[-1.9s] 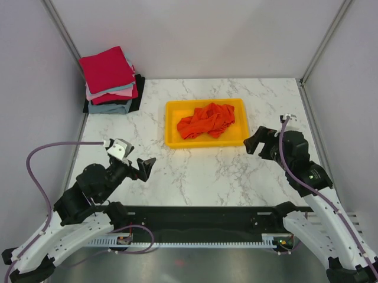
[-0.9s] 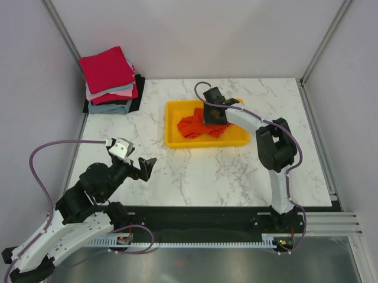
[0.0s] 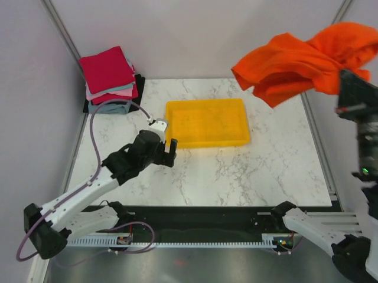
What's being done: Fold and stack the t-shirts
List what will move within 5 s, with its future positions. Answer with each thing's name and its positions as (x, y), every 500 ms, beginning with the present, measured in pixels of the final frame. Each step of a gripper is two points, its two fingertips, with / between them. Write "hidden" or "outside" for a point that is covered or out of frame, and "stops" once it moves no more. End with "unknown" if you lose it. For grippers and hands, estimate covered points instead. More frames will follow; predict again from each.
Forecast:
orange t-shirt: (307, 64) (310, 119) (320, 127) (299, 130) (289, 137) (289, 137) (287, 138) (281, 140) (256, 131) (204, 117) (181, 129)
yellow plastic tray: (207, 123) (207, 123) (226, 113) (259, 87) (264, 91) (265, 91) (270, 91) (279, 91) stops
robot's left gripper: (155, 148)/(174, 154) (163, 129)/(176, 128) (190, 116)/(192, 115) (222, 100)/(231, 92) (215, 96)/(222, 91) (217, 89)/(217, 89) (239, 102)/(239, 101) (214, 87)/(222, 76) (185, 92)/(196, 82) (118, 89)/(137, 87) (138, 137)/(154, 135)
robot's right gripper: (341, 67)/(341, 67) (326, 99)/(326, 99) (335, 105)/(335, 105) (317, 110)/(317, 110) (296, 113)/(296, 113) (298, 114)/(298, 114) (300, 116)/(300, 116) (293, 119)/(293, 119) (265, 109)/(265, 109) (216, 58)/(230, 58) (228, 141)/(246, 143)

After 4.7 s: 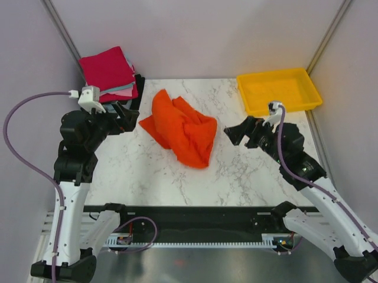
orange t-shirt: (181, 129) (182, 130) (183, 131) (183, 131) (178, 134) (169, 138) (172, 135) (185, 130) (205, 162) (208, 172) (207, 172)
robot's left gripper: (118, 113)/(138, 111) (171, 157)/(187, 159) (186, 167)/(202, 171) (199, 171)/(201, 172) (171, 156)/(171, 156) (149, 163)/(149, 163) (148, 146)/(148, 146) (120, 116)/(120, 116) (133, 101)/(154, 105) (154, 151)/(172, 154) (169, 186)/(185, 189)
robot's right gripper: (225, 128)/(241, 128) (229, 139)/(247, 142) (231, 141)/(250, 144) (232, 142)/(252, 145) (217, 150)/(234, 153) (193, 151)/(206, 155) (187, 147)/(187, 147) (219, 105)/(219, 105) (224, 113)/(243, 117) (234, 136)/(253, 139) (219, 168)/(238, 168)

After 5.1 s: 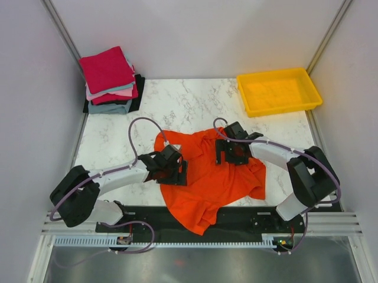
orange t-shirt: (207, 172) (198, 157) (194, 149) (194, 149) (194, 149) (194, 148) (194, 146) (194, 145) (194, 145) (193, 143) (199, 142)
robot's left gripper: (170, 183)/(186, 184) (152, 155)/(167, 151) (167, 144)/(183, 144) (183, 204)/(197, 208) (187, 207)/(203, 209) (200, 205)/(200, 205) (181, 183)/(181, 183) (177, 187)/(177, 187) (176, 186)/(176, 186) (174, 185)/(174, 185) (128, 138)/(128, 138)
robot's right gripper: (217, 164)/(235, 164) (203, 136)/(219, 136) (221, 121)/(240, 121) (239, 145)/(258, 149) (240, 147)/(259, 151) (240, 152)/(259, 156) (241, 172)/(254, 176) (241, 166)/(253, 170) (242, 161)/(248, 164) (244, 164)/(244, 164) (285, 111)/(285, 111)

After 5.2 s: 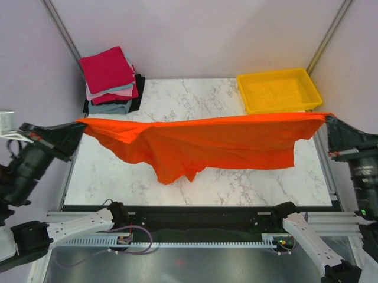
orange t-shirt: (204, 143) (202, 174) (197, 165) (197, 165) (197, 165) (197, 165) (197, 165) (197, 165) (197, 164) stops
robot's left gripper: (87, 120)/(87, 120) (133, 68)/(134, 68) (151, 95)/(168, 99) (144, 127)/(161, 128) (149, 166)/(160, 163) (150, 176)/(160, 172) (149, 177)/(159, 172) (149, 177)/(158, 173) (149, 177)/(158, 173) (147, 171)/(157, 166) (153, 139)/(164, 134)
robot's right gripper: (331, 113)/(331, 113) (295, 90)/(295, 90) (243, 118)/(262, 125) (218, 115)/(235, 118) (173, 106)/(186, 103) (168, 114)/(177, 111) (171, 118)/(177, 115) (176, 115)/(176, 115) (186, 98)/(194, 97) (199, 91)/(215, 90) (227, 122)/(244, 122)

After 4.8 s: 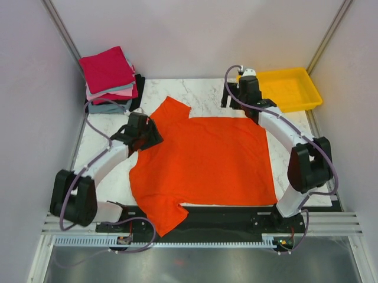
orange t-shirt: (197, 163) (196, 157) (193, 144) stops
robot's left gripper: (151, 144)/(162, 139) (154, 128)/(164, 123) (150, 114)/(160, 108) (138, 119)/(152, 113) (151, 198)/(164, 193) (151, 211)/(167, 207) (150, 209)/(164, 204) (157, 203)/(160, 202) (161, 195)/(161, 195) (160, 191)/(160, 191) (162, 191)/(162, 191)
robot's right gripper: (222, 101)/(240, 102) (229, 121)/(245, 122) (221, 105)/(237, 107) (227, 105)/(244, 107) (238, 146)/(256, 151) (236, 147)/(254, 151) (236, 147)/(254, 150) (237, 148)/(254, 153) (248, 159)/(265, 168) (259, 170)/(270, 180) (263, 175)/(267, 179)

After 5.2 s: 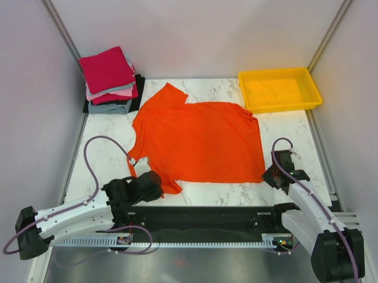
orange t-shirt: (193, 142) (193, 140) (195, 136) (194, 131) (194, 129) stops
robot's left gripper: (162, 191)/(162, 191) (162, 182)/(162, 182) (158, 156)/(158, 156) (161, 137)/(161, 137) (156, 134)/(156, 134) (153, 131)/(153, 131) (144, 128)/(154, 128) (133, 124)/(150, 120) (140, 169)/(154, 160) (139, 162)/(151, 153) (144, 160)/(144, 160)
robot's right gripper: (264, 179)/(264, 179) (264, 176)/(264, 176) (262, 154)/(262, 154) (259, 145)/(259, 145) (261, 142)/(261, 142) (260, 142)/(260, 142) (257, 137)/(262, 140) (263, 122)/(278, 133) (260, 152)/(272, 161) (261, 153)/(265, 156) (263, 154)/(263, 154)

